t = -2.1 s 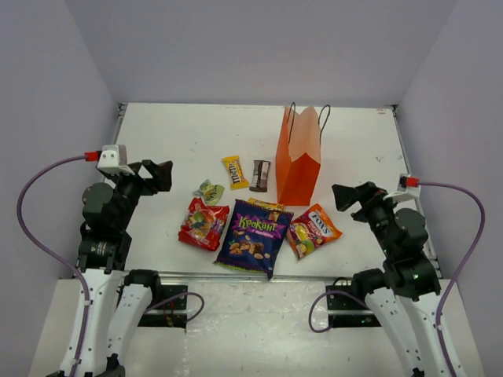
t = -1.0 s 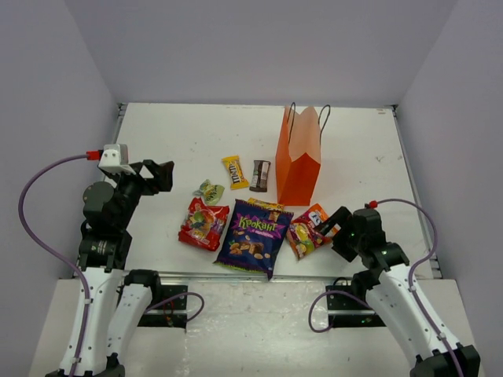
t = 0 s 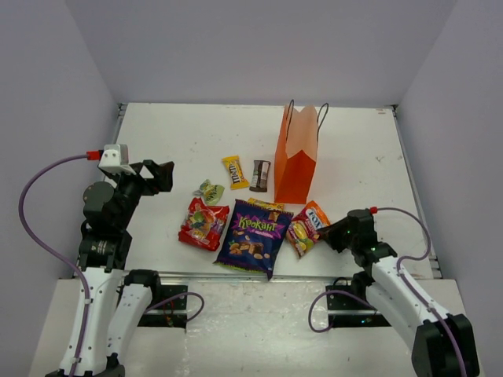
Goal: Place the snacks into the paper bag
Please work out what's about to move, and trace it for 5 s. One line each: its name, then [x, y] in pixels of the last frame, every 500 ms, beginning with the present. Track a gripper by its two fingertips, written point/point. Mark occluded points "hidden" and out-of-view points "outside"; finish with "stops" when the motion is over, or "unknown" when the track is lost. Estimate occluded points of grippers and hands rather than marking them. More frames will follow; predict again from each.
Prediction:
orange Fox's candy bag: [308, 229] [315, 227] [331, 200] [333, 166] [325, 126] [317, 100] [306, 101] hidden hidden hidden hidden
robot's left gripper: [143, 163]/[172, 162] [143, 163]/[172, 162] [143, 163]/[172, 162] [143, 163]/[172, 163] [144, 163]/[172, 163] [144, 163]/[173, 163] [144, 163]/[173, 163] [145, 163]/[173, 163] [155, 162]/[182, 162] [174, 161]/[198, 157] [198, 159]/[220, 152]
robot's right gripper: [318, 230]/[320, 233] [327, 223]/[327, 223] [339, 196]/[339, 196] [344, 164]/[344, 164] [333, 110]/[333, 110] [328, 88]/[328, 88] [312, 93]/[312, 93] [299, 83]/[322, 97] [319, 119]/[341, 128] [319, 163]/[341, 167] [316, 172]/[339, 174]

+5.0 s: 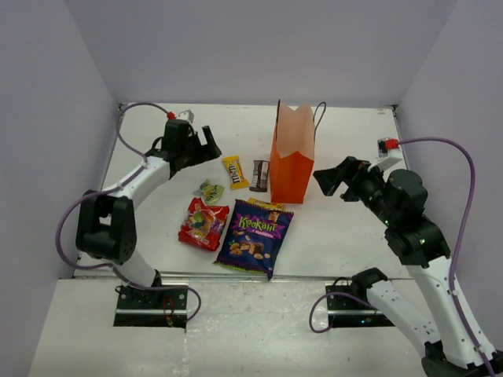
yellow M&M's packet: [235, 172] [235, 172] [235, 172] [235, 172] [233, 173] [233, 162] [237, 136] [264, 118] [297, 107] [304, 120] hidden
robot's left gripper: [198, 159]/[220, 152] [211, 153]/[232, 146] [216, 158]/[237, 151] [223, 158]/[239, 154] [229, 161]/[234, 160] [232, 154]/[232, 154] [235, 120]/[235, 120] [263, 96]/[263, 96] [300, 89]/[300, 89] [301, 88]/[310, 88] [266, 94]/[288, 100]

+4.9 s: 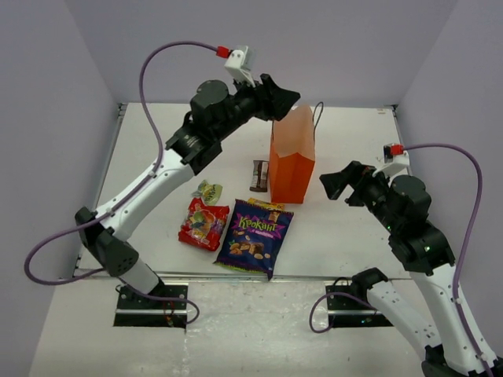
red candy bag: [204, 225] [204, 225] [204, 225] [204, 225] [206, 223] [208, 213] [217, 176] [271, 147] [290, 124] [294, 115] [285, 146]
robot's left gripper: [282, 90]/[299, 94] [210, 152]/[237, 154] [181, 213]/[204, 206] [185, 218]/[207, 210] [201, 213]/[201, 213] [202, 208]/[202, 208] [208, 164]/[208, 164] [266, 140]/[266, 140] [284, 113]/[284, 113] [285, 101]/[285, 101] [284, 90]/[302, 91]

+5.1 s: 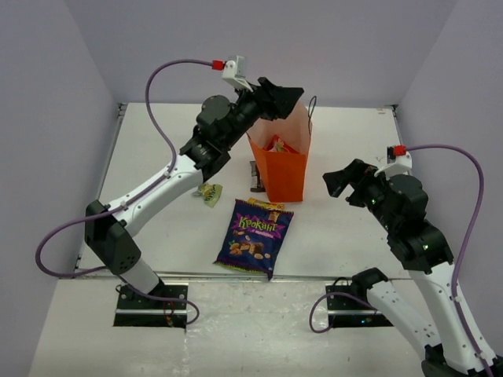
small green snack packet: [208, 192] [208, 192] [208, 192] [208, 192] [208, 192] [208, 193] [211, 192] [220, 169] [250, 140] [286, 112] [296, 114]
robot's left gripper: [284, 87]/[302, 89] [207, 95]/[229, 100] [187, 177]/[206, 166] [188, 196]/[207, 184] [189, 195]/[208, 184] [198, 189]/[211, 183] [205, 190]/[205, 190] [214, 160]/[214, 160] [243, 128]/[243, 128] [284, 97]/[284, 97] [292, 100]/[293, 100]

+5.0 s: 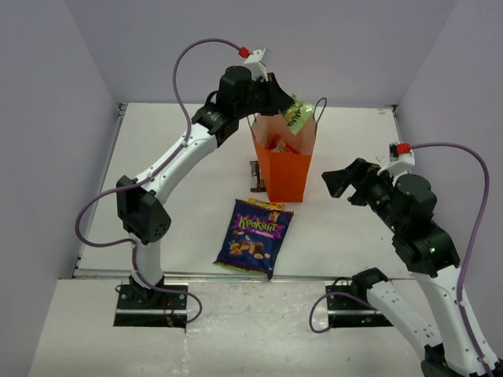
small green snack packet: [296, 114] [292, 147] [292, 147] [292, 147] [292, 147] [293, 147] [295, 148] stops
brown chocolate bar: [259, 176] [259, 176] [259, 176] [259, 176] [259, 176] [259, 176] [259, 176] [261, 179] [252, 168] [234, 133] [252, 113]
robot's left gripper: [292, 100]/[294, 100] [277, 92]/[294, 94] [208, 109]/[232, 110] [210, 160]/[228, 154] [228, 169]/[244, 162] [243, 166]/[259, 160] [249, 169]/[263, 163] [262, 174]/[262, 174] [254, 176]/[254, 176] [226, 129]/[226, 129] [250, 94]/[250, 94]

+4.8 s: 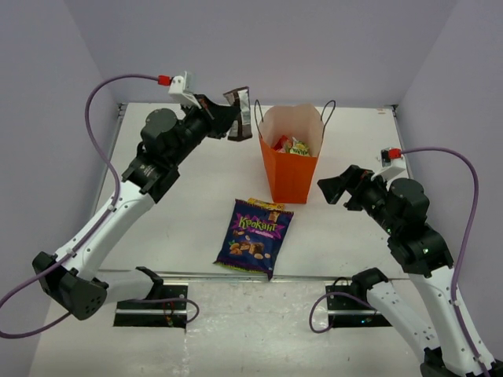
brown chocolate bar: [238, 114] [269, 112] [292, 136] [293, 147] [292, 149] [292, 149] [292, 149] [292, 149] hidden hidden hidden
purple Krokant candy bag: [254, 238] [254, 238] [254, 238] [254, 238] [254, 238] [250, 238] [251, 238] [273, 210] [284, 163] [301, 123] [303, 126]
robot's left gripper: [238, 108]/[238, 108] [277, 94]/[277, 94] [276, 97]/[297, 100] [233, 100]/[258, 107] [206, 167]/[232, 169] [190, 178]/[217, 179] [178, 181]/[206, 180] [179, 182]/[207, 181] [178, 181]/[205, 180] [181, 186]/[208, 186] [186, 189]/[213, 189]
robot's right gripper: [320, 181]/[343, 184] [320, 181]/[343, 184] [319, 182]/[342, 185] [304, 206]/[323, 210] [291, 228]/[306, 235] [268, 242]/[284, 248] [257, 244]/[259, 245] [273, 214]/[276, 213] [282, 161]/[286, 160] [304, 121]/[308, 121] [300, 90]/[322, 89]

